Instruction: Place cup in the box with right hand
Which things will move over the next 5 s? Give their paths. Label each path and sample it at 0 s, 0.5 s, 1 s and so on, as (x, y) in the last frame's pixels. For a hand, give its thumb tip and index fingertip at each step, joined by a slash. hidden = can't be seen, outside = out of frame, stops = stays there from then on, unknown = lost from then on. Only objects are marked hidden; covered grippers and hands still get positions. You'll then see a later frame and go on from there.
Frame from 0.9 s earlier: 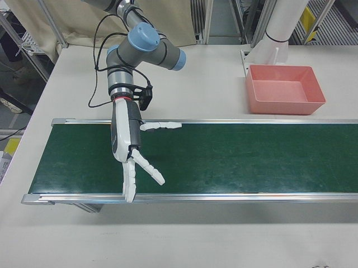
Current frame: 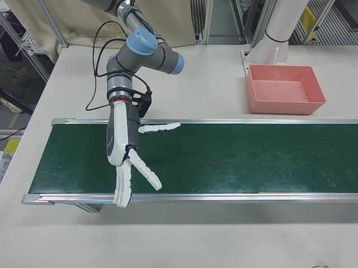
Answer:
blue plastic cup: hidden hidden hidden hidden hidden (317, 154) (293, 154) (252, 154) (222, 152) (205, 148) (188, 144)
white robot hand: (180, 125)/(159, 188) (179, 129)/(161, 189) (180, 129)/(164, 188) (181, 128)/(167, 187) (182, 128)/(169, 186) (183, 127)/(171, 184) (185, 128)/(174, 184) (188, 129)/(178, 185) (189, 131)/(183, 180) (187, 133)/(189, 171) (185, 135)/(196, 161)

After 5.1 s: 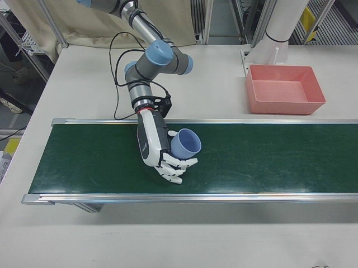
blue plastic cup: (186, 144) (225, 110) (265, 76) (296, 50) (287, 65) (278, 79) (273, 88) hidden hidden hidden (271, 83)
white robot hand: (185, 136)/(197, 160) (224, 101)/(237, 123) (262, 67)/(277, 86) (294, 39)/(310, 57) (293, 39)/(311, 62) (293, 38)/(313, 67) (292, 42)/(313, 73) (292, 52)/(311, 82) (265, 76)/(273, 110) (206, 116)/(193, 158) (167, 142)/(142, 189)

